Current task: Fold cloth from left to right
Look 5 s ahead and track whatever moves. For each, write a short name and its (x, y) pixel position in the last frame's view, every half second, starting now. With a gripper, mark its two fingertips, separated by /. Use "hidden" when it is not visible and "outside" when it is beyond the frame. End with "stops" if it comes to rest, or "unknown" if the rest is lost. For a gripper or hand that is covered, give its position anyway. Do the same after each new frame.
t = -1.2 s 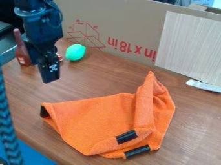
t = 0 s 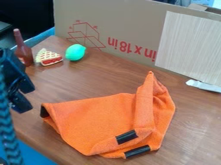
orange cloth: (116, 121) (116, 121) (116, 121) (116, 121) (113, 121) (98, 120) (74, 115) (68, 111) (78, 109) (92, 108) (103, 108)
black robot gripper: (27, 110)/(30, 91) (19, 113)/(25, 94) (28, 120)/(34, 100) (42, 120)/(46, 105) (45, 117)/(48, 109) (29, 114)/(32, 107) (10, 98)/(13, 92) (26, 71)/(28, 66) (59, 67)/(59, 63) (97, 68)/(94, 66) (126, 74)/(122, 73)

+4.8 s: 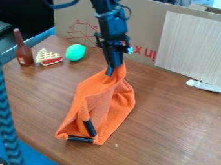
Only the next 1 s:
orange cloth: (100, 107) (104, 105) (110, 100)
black robot gripper: (119, 69)/(115, 68) (136, 73)/(124, 71) (145, 66)/(126, 63)

